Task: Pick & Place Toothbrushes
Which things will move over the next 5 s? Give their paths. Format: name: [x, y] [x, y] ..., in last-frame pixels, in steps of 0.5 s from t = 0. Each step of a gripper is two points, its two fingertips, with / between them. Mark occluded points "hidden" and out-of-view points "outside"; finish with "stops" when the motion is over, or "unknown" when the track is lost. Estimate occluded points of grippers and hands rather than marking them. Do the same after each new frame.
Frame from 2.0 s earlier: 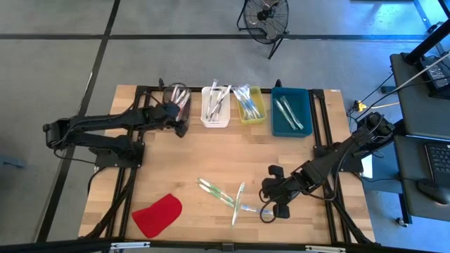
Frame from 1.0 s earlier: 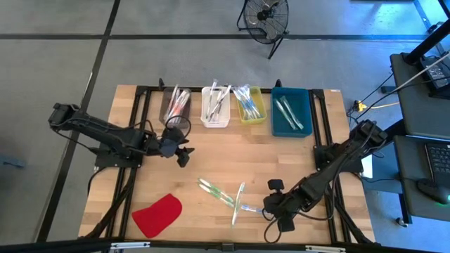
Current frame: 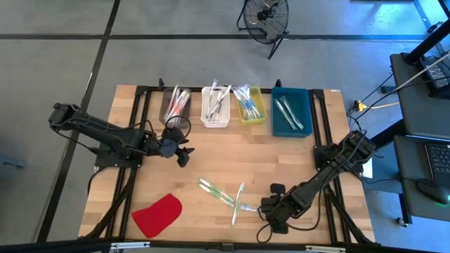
blue wrapped toothbrush: [255, 209] [259, 207] [258, 186] [257, 165] [256, 143] [251, 119] [253, 97] [258, 84] [252, 90] [250, 94] [250, 98]
robot's left gripper: [189, 142]/[194, 149] [189, 142]/[194, 149] [189, 142]/[194, 149] [189, 146]/[194, 155] [189, 155]/[192, 165] [196, 164]/[198, 174] [199, 171]/[200, 182] stops
robot's right gripper: [271, 214]/[271, 207] [271, 208]/[271, 206] [274, 193]/[274, 191] [268, 169]/[268, 168] [264, 149]/[265, 148] [254, 126]/[255, 126] [253, 105]/[254, 104] [257, 92]/[258, 91] [252, 97]/[253, 97] [253, 102]/[254, 101] [255, 105]/[256, 104]

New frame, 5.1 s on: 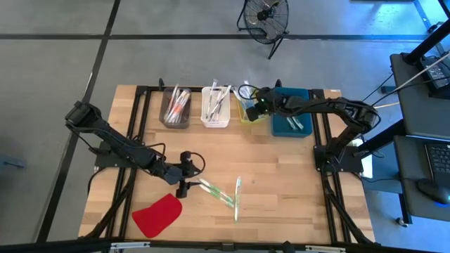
green wrapped toothbrush: [217, 190] [217, 190] [217, 190] [217, 190] [217, 190] [217, 189] [218, 184] [218, 180] [218, 174] [221, 164] [226, 154]
robot's left gripper: [201, 173]/[200, 184] [207, 180]/[203, 191] [207, 177]/[204, 187] [205, 173]/[203, 182] [205, 176]/[203, 184] [205, 174]/[203, 181] [203, 178]/[203, 180] [201, 177]/[201, 178] [201, 172]/[201, 173] [206, 167]/[206, 168] [213, 158]/[213, 159]
robot's right gripper: [255, 105]/[256, 105] [256, 110]/[258, 109] [254, 110]/[258, 108] [252, 111]/[258, 107] [252, 109]/[257, 106] [253, 110]/[255, 108] [257, 110]/[259, 109] [257, 122]/[258, 121] [261, 140]/[261, 139] [261, 157]/[261, 156] [254, 162]/[253, 161]

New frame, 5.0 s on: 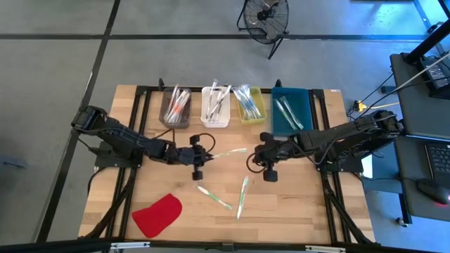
green wrapped toothbrush: [226, 154] [229, 145] [231, 137] [232, 138] [233, 139] [233, 141] [244, 137] [258, 128] [273, 113] [280, 103] [285, 97]
robot's left gripper: [213, 158]/[213, 159] [219, 148]/[219, 149] [224, 144]/[224, 145] [225, 145]/[225, 146] [225, 145]/[225, 146] [224, 144]/[225, 146] [224, 144]/[225, 149] [223, 145]/[224, 154] [223, 151]/[223, 159] stops
robot's right gripper: [254, 162]/[253, 161] [244, 153]/[244, 152] [238, 143]/[238, 141] [233, 147]/[235, 135] [232, 140]/[233, 133] [233, 139]/[233, 136] [234, 140]/[235, 138] [248, 130]/[249, 128] [261, 115]/[261, 114] [273, 104]/[274, 103] [286, 98]/[287, 97]

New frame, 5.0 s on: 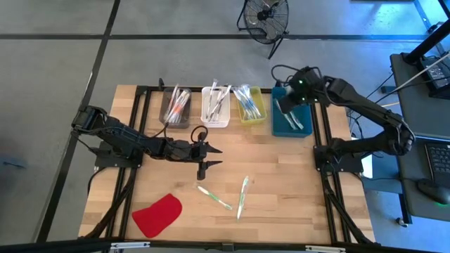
green wrapped toothbrush: [285, 97] [283, 102] [282, 107] [282, 111] stops
robot's left gripper: [222, 153]/[222, 162] [222, 153]/[222, 161] [222, 153]/[222, 162] [222, 153]/[222, 162] [222, 153]/[222, 162] [221, 162]/[220, 171] [216, 172]/[214, 180] [212, 182]/[210, 190] [209, 188]/[207, 196] [207, 188]/[205, 196] [206, 186]/[203, 194]
robot's right gripper: [286, 98]/[287, 97] [289, 107]/[291, 106] [289, 110]/[291, 109] [284, 107]/[286, 106] [281, 103]/[282, 103] [284, 99]/[284, 99] [281, 107]/[281, 106] [274, 120]/[275, 119] [269, 129]/[270, 129] [266, 133]/[266, 133] [265, 135]/[266, 134]

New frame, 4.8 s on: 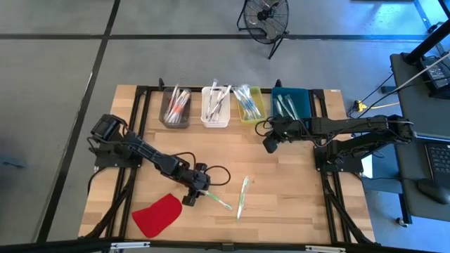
green wrapped toothbrush: [214, 197] [213, 196] [212, 192] [214, 184] [220, 171] [227, 159] [233, 156] [242, 158] stops
robot's left gripper: [206, 187]/[204, 195] [205, 186]/[203, 190] [203, 188]/[202, 189] [201, 181]/[201, 182] [210, 172]/[210, 173] [221, 159]/[221, 161] [229, 158]/[229, 159] [238, 161]/[238, 162] stops
robot's right gripper: [265, 135]/[266, 134] [265, 134]/[266, 134] [266, 135]/[266, 134] [269, 146]/[269, 146] [263, 163]/[264, 162] [258, 166]/[258, 164] [250, 167]/[251, 161] [243, 166]/[245, 156] [241, 161]/[242, 153] [241, 157]/[241, 156] [241, 157]/[241, 156]

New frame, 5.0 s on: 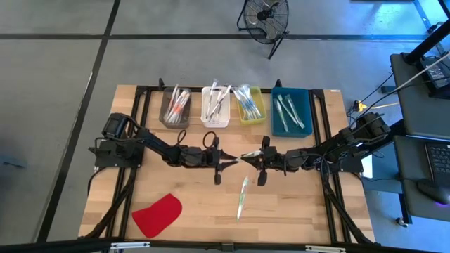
green wrapped toothbrush: [244, 157] [247, 156] [253, 148] [260, 138] [269, 124] [277, 111] [283, 103] [283, 105] [284, 107] [285, 110] [285, 111]
robot's left gripper: [238, 159]/[238, 162] [237, 157]/[238, 166] [236, 157]/[237, 167] [233, 156]/[234, 164] [230, 156]/[231, 163] stops
robot's right gripper: [241, 157]/[241, 156] [241, 157]/[242, 156] [247, 153]/[247, 153] [256, 140]/[257, 140] [268, 127]/[269, 126] [282, 106]/[283, 106] [290, 102]/[291, 102] [289, 111]/[291, 110] [292, 114]/[293, 113] [285, 109]/[287, 108] [287, 107]/[288, 107]

